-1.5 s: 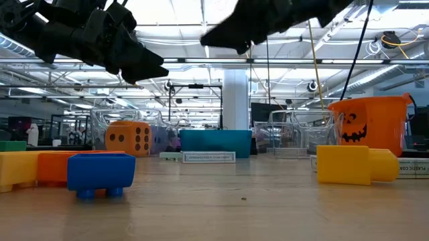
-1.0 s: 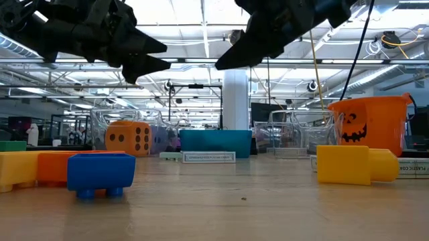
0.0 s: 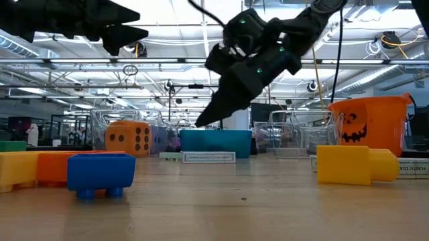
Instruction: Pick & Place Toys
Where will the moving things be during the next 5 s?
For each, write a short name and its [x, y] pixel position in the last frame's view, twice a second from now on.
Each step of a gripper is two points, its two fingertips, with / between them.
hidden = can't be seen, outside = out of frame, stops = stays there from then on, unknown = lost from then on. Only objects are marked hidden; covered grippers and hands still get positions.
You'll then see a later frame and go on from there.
white playing card box: [208, 157] [208, 157] [208, 157] [208, 155] [209, 155] [210, 157] [210, 157] [210, 157] [210, 157] [211, 145] [212, 114]
robot's left gripper: [148, 32]/[140, 16] [145, 38]/[134, 21] [144, 36]/[131, 18] [144, 36]/[131, 18] [144, 36]/[131, 18] [143, 38]/[131, 20] stops
robot's right gripper: [195, 118]/[195, 123] [194, 141]/[194, 139] [204, 148]/[203, 146] [212, 156]/[209, 154] [220, 163]/[216, 161] [203, 145]/[201, 140] [210, 144]/[206, 140] [210, 144]/[206, 140] [210, 152]/[206, 147] [214, 160]/[210, 155] [214, 143]/[209, 140]

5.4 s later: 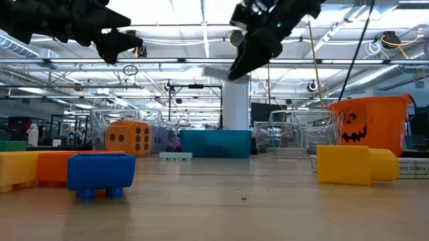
white playing card box: [226, 74] [259, 84] [278, 107] [286, 124] [284, 139] [284, 142] stops
robot's left gripper: [143, 40]/[131, 22] [143, 40]/[131, 22] [143, 40]/[131, 22] [144, 42]/[133, 24] [145, 41]/[134, 25] [145, 42]/[135, 26] [145, 42]/[135, 26] [144, 42]/[135, 24] [126, 58]/[109, 36] [40, 117]/[29, 87] outside
robot's right gripper: [229, 78]/[228, 78] [267, 86]/[271, 83] [279, 107]/[286, 107] [288, 126]/[295, 125] [285, 140]/[292, 140] [286, 142]/[294, 140] [283, 127]/[291, 126] [257, 63]/[261, 72] [234, 51]/[225, 65] [209, 83]/[198, 98] [207, 86]/[198, 98]

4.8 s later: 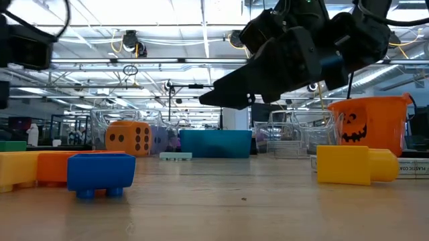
light blue toy block: hidden hidden hidden hidden hidden [67, 38] [110, 39] [169, 35] [195, 35] [198, 44] [198, 42]
robot's left gripper: outside outside outside outside outside outside [111, 39]/[110, 38] [164, 42]/[163, 39] [193, 33]/[193, 32] [193, 45]/[189, 33] [191, 43]/[178, 15]
robot's right gripper: [209, 85]/[198, 99] [206, 78]/[197, 92] [203, 60]/[194, 78] [203, 61]/[194, 78] [203, 60]/[194, 77] [198, 23]/[191, 48] [192, 16]/[194, 50] [191, 22]/[195, 55] [191, 26]/[195, 55] [193, 37]/[194, 48] [193, 37]/[194, 48]

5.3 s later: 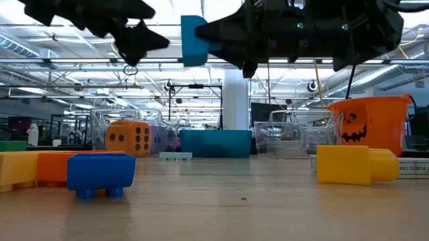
light blue toy block: [198, 41] [214, 84] [224, 116] hidden hidden hidden hidden hidden hidden hidden hidden
robot's left gripper: [169, 41]/[154, 13] [157, 14]/outside [161, 23]/outside [163, 41]/[146, 18] [167, 44]/[151, 22] [160, 39]/[143, 16] [122, 36]/[104, 15] [106, 46]/[81, 16] [72, 88]/[35, 57] [41, 140]/outside [18, 181]/outside
robot's right gripper: [194, 33]/[196, 44] [211, 77]/[215, 80] [220, 109]/[225, 110] [236, 133]/[240, 133] [235, 134]/[240, 133] [229, 108]/[235, 109] [186, 49]/[191, 60] [202, 24]/[202, 41] [203, 56]/[203, 70] [200, 63]/[202, 76] [200, 66]/[202, 78]

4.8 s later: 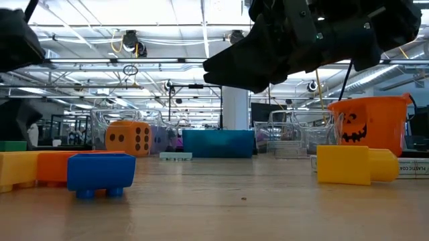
green toy block: [11, 153] [21, 152] [31, 151] [55, 127] [94, 90] [152, 71] [181, 67] [191, 99] [200, 131] hidden hidden
robot's left gripper: [30, 166]/outside [22, 182]/outside [35, 178]/[23, 178] [46, 155]/[34, 152] [108, 98]/[102, 93] [165, 76]/[165, 73] [192, 69]/[194, 67] [208, 108]/[211, 108] [202, 131]/[205, 131] [200, 134]/[204, 134] [202, 126]/[207, 126]
robot's right gripper: [200, 66]/[202, 78] [200, 66]/[202, 78] [199, 68]/[201, 78] [199, 68]/[201, 78] [199, 69]/[201, 77] [198, 71]/[200, 78] [202, 88]/[203, 92] [214, 118]/[215, 119] [217, 122]/[217, 123] stops

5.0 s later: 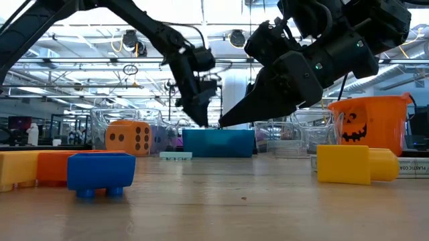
robot's left gripper: [202, 126]/[207, 126] [204, 64]/[208, 61] [181, 26]/[182, 21] [156, 47]/[153, 41] [140, 48]/[136, 43] [143, 45]/[138, 40] [135, 49]/[113, 35] [137, 56]/[118, 42] [136, 61]/[117, 47] [135, 64]/[116, 50] [135, 65]/[116, 50]
robot's right gripper: [217, 123]/[217, 124] [218, 124]/[218, 124] [218, 123]/[219, 125] [228, 130]/[228, 131] [217, 111]/[222, 110] [213, 100]/[213, 107] [189, 102]/[192, 103] [187, 102]/[190, 108] [164, 123]/[170, 126] [172, 149]/[179, 148] [179, 158]/[186, 156]

